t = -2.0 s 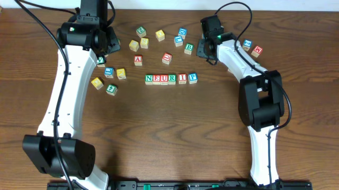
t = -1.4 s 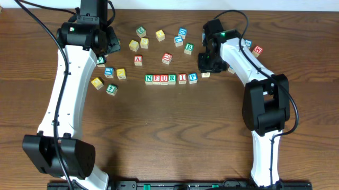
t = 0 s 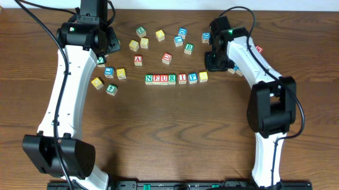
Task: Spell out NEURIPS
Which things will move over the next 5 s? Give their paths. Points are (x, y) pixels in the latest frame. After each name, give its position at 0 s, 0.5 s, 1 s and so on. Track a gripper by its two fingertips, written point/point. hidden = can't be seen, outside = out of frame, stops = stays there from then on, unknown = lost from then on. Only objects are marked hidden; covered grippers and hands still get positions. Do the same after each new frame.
yellow S block: (203, 77) (202, 77) (201, 78) (197, 78) stops
robot's right gripper: (212, 69)/(215, 69) (211, 73)/(214, 73) (207, 76)/(210, 76) (202, 78)/(205, 77) (200, 78)/(203, 77) (200, 78)/(203, 77) (199, 73)/(202, 72) (188, 58)/(190, 57) (176, 64)/(176, 64) (176, 69)/(176, 69) (177, 71)/(177, 71)

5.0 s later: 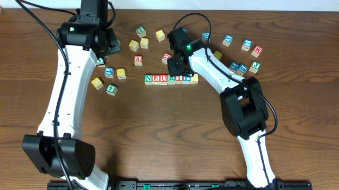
robot's left gripper: (95, 49)/(109, 45) (95, 49)/(109, 45) (95, 49)/(109, 45) (95, 49)/(109, 45) (95, 49)/(109, 45) (95, 49)/(109, 45) (95, 49)/(109, 45) (95, 49)/(109, 45) (95, 49)/(109, 45) (79, 49)/(93, 44) (69, 52)/(83, 47)
robot's right gripper: (177, 71)/(177, 71) (177, 73)/(177, 73) (177, 68)/(177, 68) (201, 74)/(201, 74) (202, 79)/(202, 79) (202, 81)/(202, 81) (199, 83)/(199, 83) (199, 83)/(199, 83) (199, 66)/(199, 66) (162, 53)/(162, 53) (151, 59)/(151, 59)

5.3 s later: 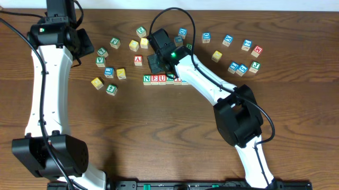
robot's left gripper: (69, 53)/(83, 47) (69, 53)/(84, 47) (70, 53)/(84, 47) (70, 53)/(84, 47) (70, 53)/(84, 47) (70, 53)/(84, 47) (67, 50)/(84, 45) (48, 47)/(80, 36) stops
robot's right gripper: (158, 62)/(158, 62) (163, 66)/(163, 66) (166, 70)/(166, 70) (168, 71)/(168, 71) (169, 72)/(169, 72) (169, 72)/(169, 72) (177, 59)/(179, 59) (219, 33)/(228, 33) (234, 45)/(269, 47) (241, 50)/(277, 52) (265, 50)/(300, 54)

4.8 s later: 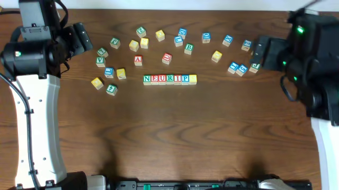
robot's left gripper: (48, 47)/(80, 37) (48, 48)/(80, 37) (48, 47)/(80, 37) (48, 47)/(80, 37) (48, 48)/(81, 37) (47, 48)/(80, 37) (60, 49)/(92, 41) (57, 79)/(91, 70) (50, 110)/(80, 96) (62, 115)/(89, 103) (64, 117)/(92, 106)
robot's right gripper: (256, 41)/(292, 46) (265, 84)/(298, 88) (250, 106)/(277, 108) stops

